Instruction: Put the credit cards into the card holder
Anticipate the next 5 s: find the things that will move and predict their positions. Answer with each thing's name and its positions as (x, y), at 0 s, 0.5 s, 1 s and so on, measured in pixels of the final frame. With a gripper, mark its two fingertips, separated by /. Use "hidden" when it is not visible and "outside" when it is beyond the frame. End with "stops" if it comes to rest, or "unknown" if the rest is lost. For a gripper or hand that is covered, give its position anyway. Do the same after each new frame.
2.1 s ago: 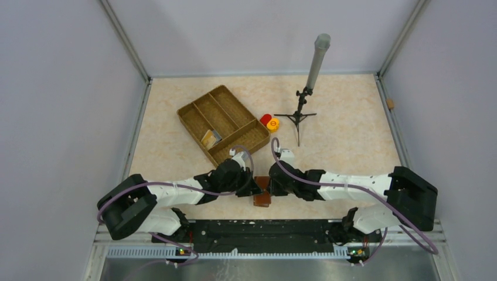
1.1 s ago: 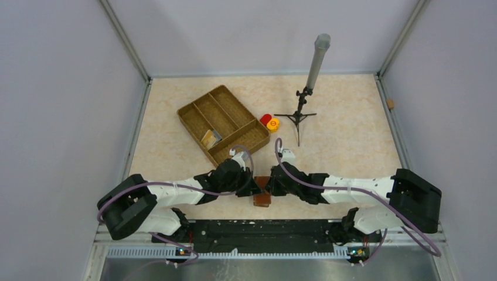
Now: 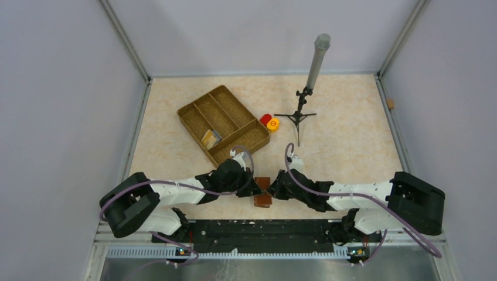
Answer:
robot's right gripper: (267, 189)/(267, 189) (269, 187)/(269, 187) (268, 187)/(268, 187) (267, 187)/(267, 187) (268, 188)/(268, 188) (267, 188)/(267, 188) (266, 188)/(266, 188) (264, 189)/(264, 189) (267, 189)/(267, 189) (272, 190)/(272, 190) (278, 182)/(281, 183)

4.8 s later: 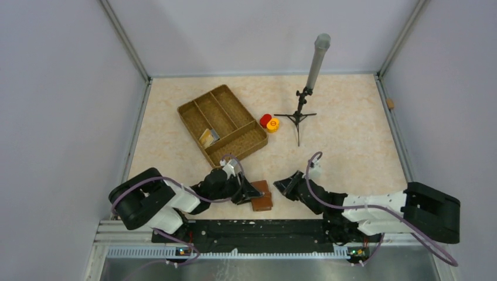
brown leather card holder: (261, 196) (260, 196) (260, 196) (259, 196) (257, 196) (255, 196) (251, 195) (249, 194) (249, 194) (245, 190) (245, 190)
robot's left gripper: (257, 197)/(262, 194) (253, 198)/(262, 192) (242, 193)/(254, 187) (236, 189)/(251, 183) (235, 189)/(250, 183) (236, 188)/(250, 183) (234, 189)/(248, 184) (228, 189)/(243, 184) (229, 192)/(243, 188) (226, 180)/(241, 176) (206, 161)/(224, 155)
robot's right gripper: (275, 182)/(276, 182) (273, 182)/(276, 182) (264, 186)/(265, 186) (262, 191)/(262, 191) (261, 193)/(261, 193) (258, 193)/(259, 193) (253, 191)/(253, 191) (251, 190)/(251, 190) (250, 189)/(251, 189) (249, 181)/(252, 180) (300, 164)/(314, 166)

